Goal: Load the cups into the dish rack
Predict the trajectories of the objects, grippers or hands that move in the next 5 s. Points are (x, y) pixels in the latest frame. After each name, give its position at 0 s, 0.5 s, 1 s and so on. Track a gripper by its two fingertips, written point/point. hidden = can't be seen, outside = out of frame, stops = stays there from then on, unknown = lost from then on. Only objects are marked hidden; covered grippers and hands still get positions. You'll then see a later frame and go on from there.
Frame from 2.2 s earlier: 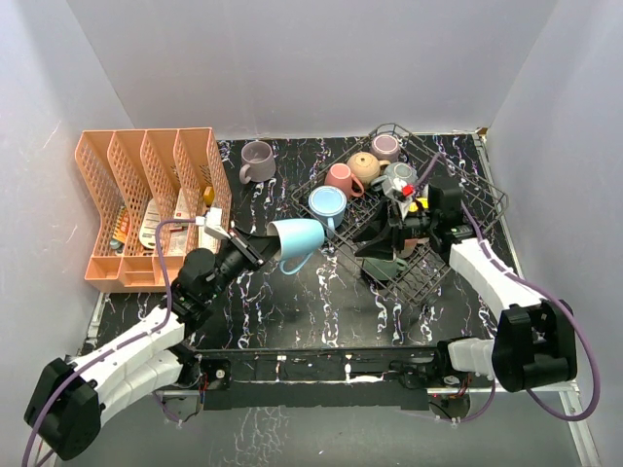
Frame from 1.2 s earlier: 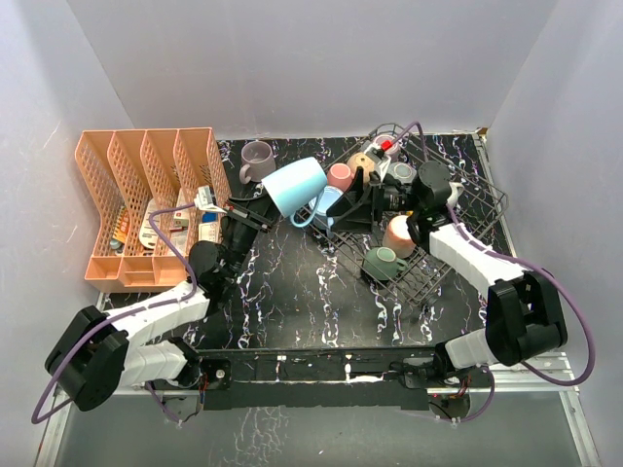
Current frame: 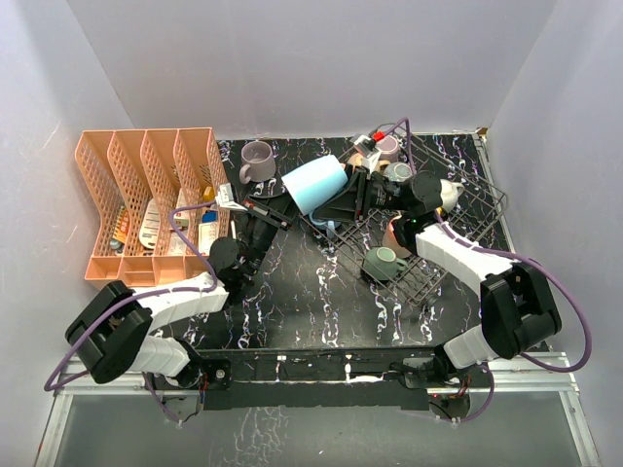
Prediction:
tall light blue mug: (315, 185) (315, 187) (322, 193) (337, 192) (354, 189) (366, 188) (366, 190) (367, 191) (368, 191) (368, 190) (370, 196)
robot's left gripper: (309, 186)/(309, 185) (309, 187)/(308, 186) (298, 209)/(298, 206) (278, 238)/(279, 235) (268, 256)/(273, 252) (265, 262)/(274, 258) (261, 265)/(271, 261) stops
robot's right gripper: (310, 213)/(308, 209) (309, 215)/(308, 214) (315, 225)/(315, 224) (342, 213)/(342, 211) (365, 210)/(367, 208) (372, 206)/(375, 204) (376, 202)/(378, 199) (379, 204)/(381, 201) stops

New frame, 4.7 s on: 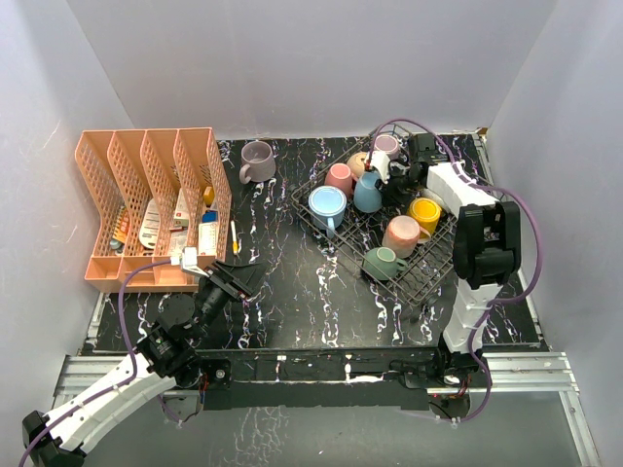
robot's right gripper: (384, 204)/(385, 201) (384, 209)/(385, 206) (384, 207)/(389, 198) (388, 192)/(393, 182) (390, 187)/(397, 178) (380, 187)/(385, 178) (356, 209)/(357, 206) (361, 206)/(364, 204) (363, 209)/(365, 207) (359, 217)/(362, 213) (349, 217)/(352, 213)

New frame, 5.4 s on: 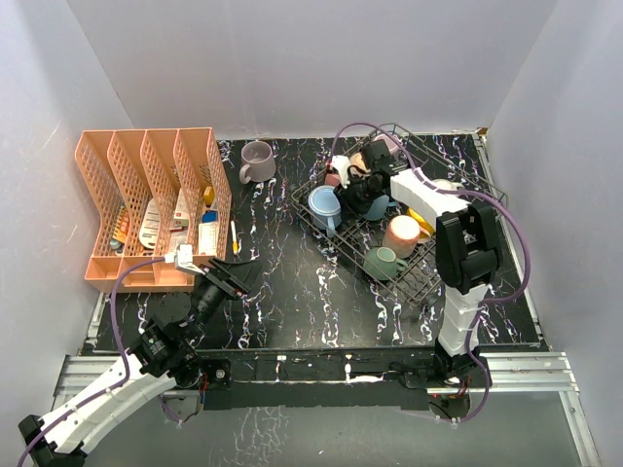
robot's left gripper: (253, 263)/(266, 259) (250, 260)/(265, 256) (243, 245)/(267, 244) (257, 222)/(291, 226) (262, 191)/(295, 197) (256, 170)/(278, 174) (256, 165)/(278, 169) (257, 162)/(277, 167) (260, 158)/(279, 163) (248, 159)/(276, 163) (210, 183)/(244, 183)
robot's right gripper: (341, 219)/(345, 214) (338, 215)/(342, 208) (347, 219)/(353, 208) (367, 232)/(373, 214) (371, 231)/(376, 213) (372, 229)/(378, 211) (372, 229)/(378, 211) (372, 229)/(378, 211) (373, 228)/(380, 211) (386, 212)/(398, 196) (399, 167)/(421, 152)

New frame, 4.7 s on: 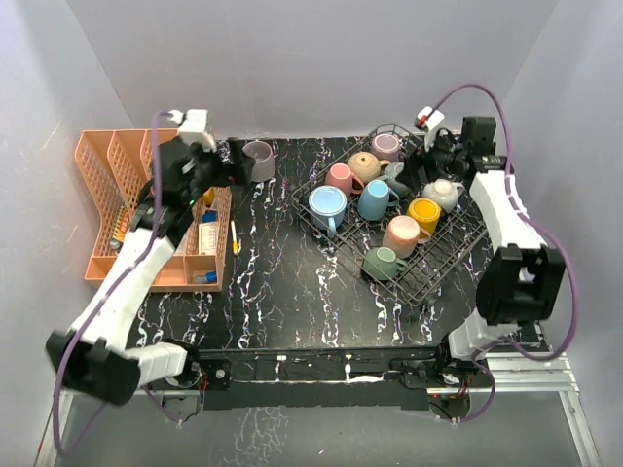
robot's left gripper: (219, 157)/(254, 160) (217, 207)/(248, 205) (222, 213)/(251, 209) (223, 214)/(252, 210) (222, 215)/(251, 211) stops
robot's right gripper: (395, 179)/(413, 161) (397, 173)/(418, 160) (384, 177)/(405, 164) (384, 175)/(406, 160) (385, 175)/(406, 160) (398, 162)/(420, 147) (403, 168)/(409, 153) (383, 178)/(382, 162) (380, 187)/(378, 174) (379, 184)/(378, 179) (387, 180)/(386, 175)

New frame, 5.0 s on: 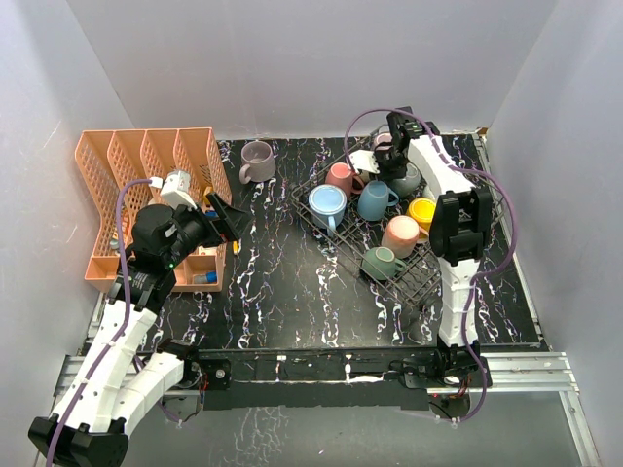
robot's left gripper: (224, 219)/(252, 214) (224, 220)/(251, 215) (224, 220)/(251, 215) (224, 220)/(251, 215) (225, 220)/(251, 215) (234, 220)/(258, 215) (236, 221)/(258, 215) (238, 223)/(258, 217) stops
robot's right gripper: (387, 180)/(386, 175) (397, 172)/(397, 167) (407, 161)/(407, 157) (402, 168)/(401, 163) (403, 173)/(402, 166) (399, 189)/(398, 178) (396, 181)/(404, 168) (392, 173)/(401, 182) (393, 172)/(401, 188) (392, 179)/(398, 191) (393, 179)/(395, 184)

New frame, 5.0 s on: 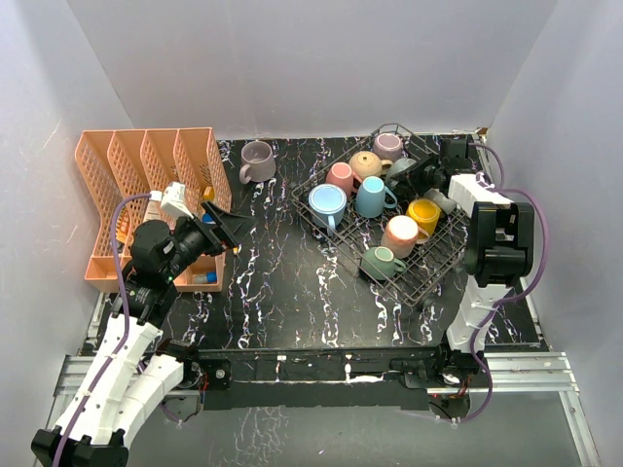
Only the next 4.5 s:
round grey-green mug: (402, 174) (406, 171) (416, 159) (418, 149) (413, 162) (411, 166) (408, 171) (406, 175) stops
robot's right gripper: (393, 178)/(395, 183) (399, 170)/(401, 174) (405, 155)/(407, 158) (406, 149)/(408, 151) (402, 159)/(405, 164) (402, 162)/(409, 169) (404, 165)/(413, 170) (388, 170)/(401, 160) (394, 180)/(396, 159) (385, 200)/(384, 184)

